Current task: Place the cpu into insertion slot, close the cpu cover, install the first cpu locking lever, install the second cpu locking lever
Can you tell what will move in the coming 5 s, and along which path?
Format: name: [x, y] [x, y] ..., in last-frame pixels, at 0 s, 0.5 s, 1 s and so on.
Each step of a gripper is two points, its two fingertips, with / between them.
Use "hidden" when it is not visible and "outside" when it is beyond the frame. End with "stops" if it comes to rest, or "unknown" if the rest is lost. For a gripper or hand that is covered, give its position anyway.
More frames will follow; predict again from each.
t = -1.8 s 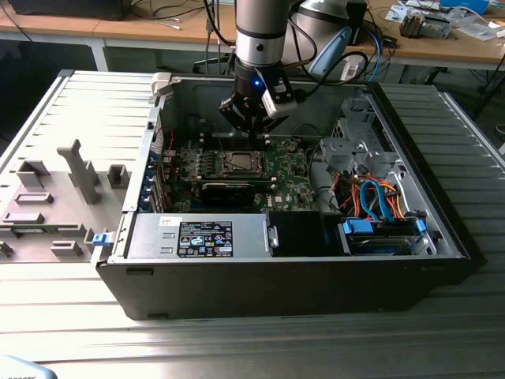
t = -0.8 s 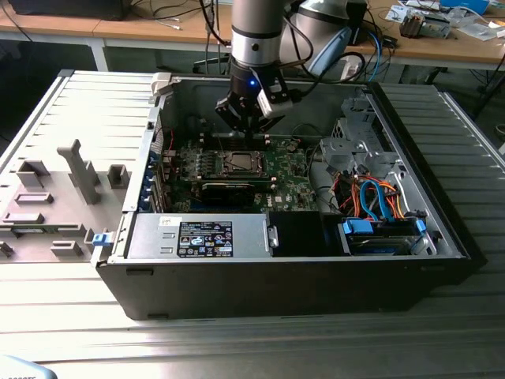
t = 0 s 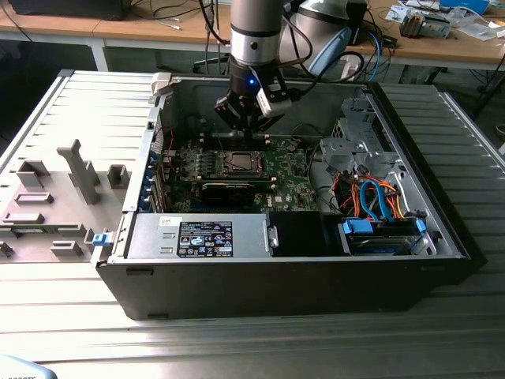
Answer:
gripper: [247, 146]/[247, 146] [245, 146]/[245, 146] [243, 146]/[242, 146] [239, 146]/[238, 146] [236, 146]/[236, 146] [233, 146]/[232, 146] stops

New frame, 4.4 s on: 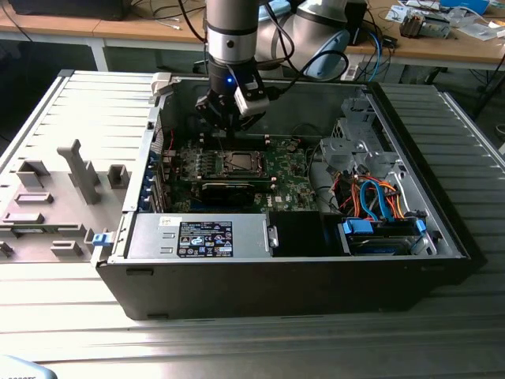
gripper: [231, 146]/[230, 146] [230, 145]/[230, 145] [228, 145]/[228, 145] [227, 145]/[226, 145] [225, 145]/[224, 145] [224, 145]/[223, 145] [223, 145]/[222, 145] [222, 145]/[222, 145] [221, 144]/[220, 144] stops

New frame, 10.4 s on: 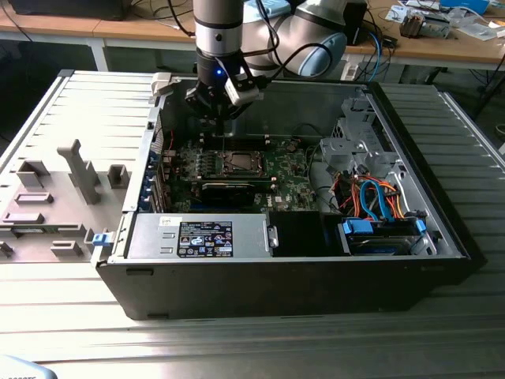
metal cpu locking lever: [224, 137] [229, 138] [234, 140] [239, 141] stops

